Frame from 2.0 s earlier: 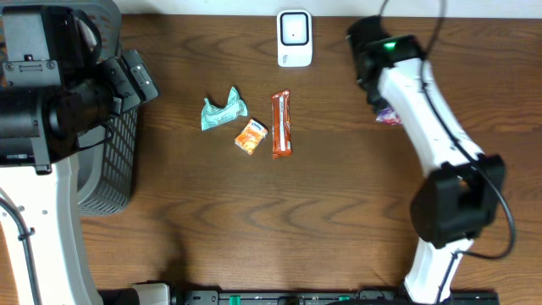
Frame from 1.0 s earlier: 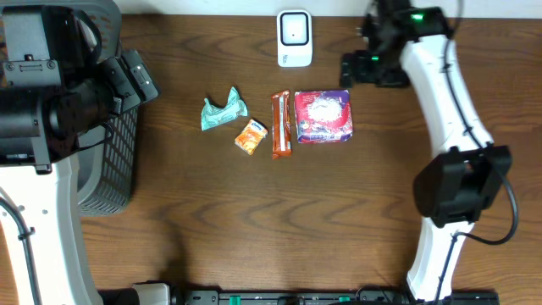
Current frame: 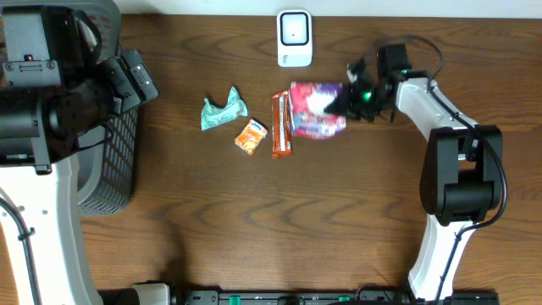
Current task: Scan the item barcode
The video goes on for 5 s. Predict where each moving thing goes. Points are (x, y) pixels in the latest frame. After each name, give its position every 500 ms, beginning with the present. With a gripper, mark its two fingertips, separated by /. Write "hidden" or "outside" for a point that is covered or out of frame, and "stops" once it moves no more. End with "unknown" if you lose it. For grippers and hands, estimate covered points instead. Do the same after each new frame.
pink and purple packet: (318, 109) (312, 54) (307, 19) (450, 52) (479, 80) stops
red snack bar: (281, 124) (281, 124) (281, 124) (281, 124) (281, 124) (281, 124) (281, 124) (280, 125) (294, 121) (347, 117) (361, 129)
right gripper: (325, 107)/(332, 113) (321, 55)/(328, 62) (318, 20)/(324, 30) (461, 53)/(464, 68) (468, 45)/(475, 86) (353, 42)/(379, 72) (289, 102)/(315, 111) (275, 117)/(293, 121) (289, 116)/(301, 118) (327, 120)/(345, 116) (320, 134)/(344, 127)

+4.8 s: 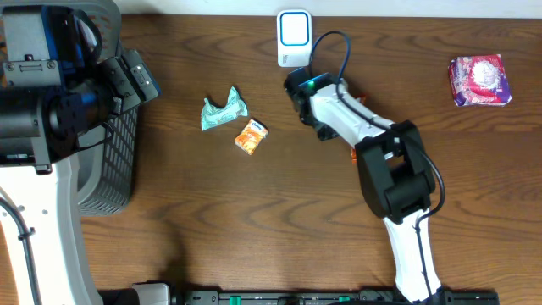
red snack bar: (359, 130) (364, 129) (368, 129) (372, 130) (383, 132) (388, 134) (392, 137) (400, 142) (405, 146) stops
right gripper: (323, 136)/(347, 130) (315, 131)/(340, 123) (321, 132)/(346, 124) (334, 136)/(360, 129) (346, 140)/(371, 132) (352, 129)/(378, 122) (356, 123)/(384, 118) (360, 131)/(389, 128) (354, 130)/(383, 129) (356, 121)/(385, 120) (371, 134)/(400, 131)

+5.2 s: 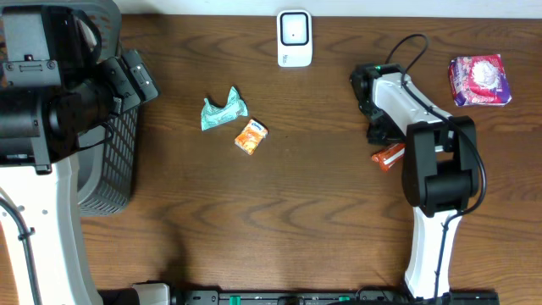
red snack bar: (406, 147) (412, 153) (412, 153) (412, 153) (411, 157) (406, 158) (363, 145) (347, 147) (350, 151) (358, 155) (362, 156)
right gripper: (373, 141)/(402, 139) (378, 141)/(407, 141) (379, 133)/(410, 136) (383, 137)/(416, 139) (392, 148)/(421, 151) (393, 147)/(419, 154) (355, 137)/(366, 143) (341, 138)/(352, 146) (348, 138)/(364, 149) (350, 132)/(386, 137) (343, 143)/(375, 146)

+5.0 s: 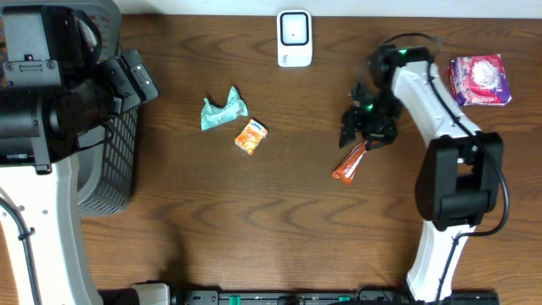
red snack bar: (362, 156) (360, 155) (355, 152) (350, 150) (322, 140) (318, 142) (351, 148) (357, 150) stops
right gripper: (342, 144)/(373, 147) (327, 159)/(365, 158) (327, 165)/(360, 164) (339, 165)/(354, 164) (317, 147)/(330, 148) (313, 153)/(322, 159) (355, 148)/(367, 158) (358, 127)/(401, 135) (351, 139)/(390, 146) (360, 134)/(386, 149) (358, 132)/(376, 148)

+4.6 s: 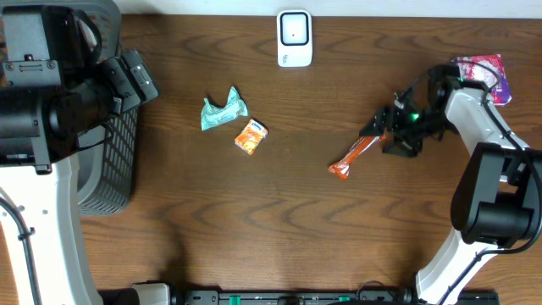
red snack bar: (357, 150) (355, 150) (353, 149) (363, 147) (357, 137) (340, 139) (348, 148) (353, 148) (355, 148) (351, 143) (327, 119)
right gripper: (362, 133)/(385, 150) (357, 132)/(374, 148) (353, 131)/(363, 146) (358, 132)/(370, 139) (348, 128)/(361, 129) (310, 149)/(330, 143) (302, 161)/(326, 150) (314, 156)/(337, 146) (328, 154)/(351, 147) (336, 148)/(357, 144) (317, 120)/(331, 121)

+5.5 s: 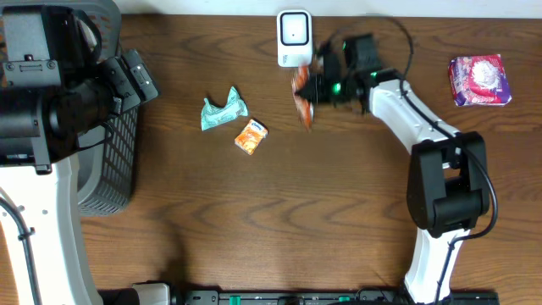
red snack bar: (302, 96) (311, 67) (319, 37) (405, 87) (440, 107) stops
small orange packet: (251, 136) (251, 136) (251, 136) (251, 136) (251, 136) (251, 136) (251, 136) (251, 136) (255, 144) (259, 151) (263, 157)
right gripper: (297, 91)/(306, 97) (306, 60)/(314, 67) (315, 28)/(323, 37) (406, 67)/(414, 76) (402, 73)/(416, 85) (320, 95)/(338, 106) (250, 119)/(270, 129) (244, 108)/(263, 120) (249, 121)/(267, 128) (254, 133)/(270, 136) (258, 142)/(273, 142)

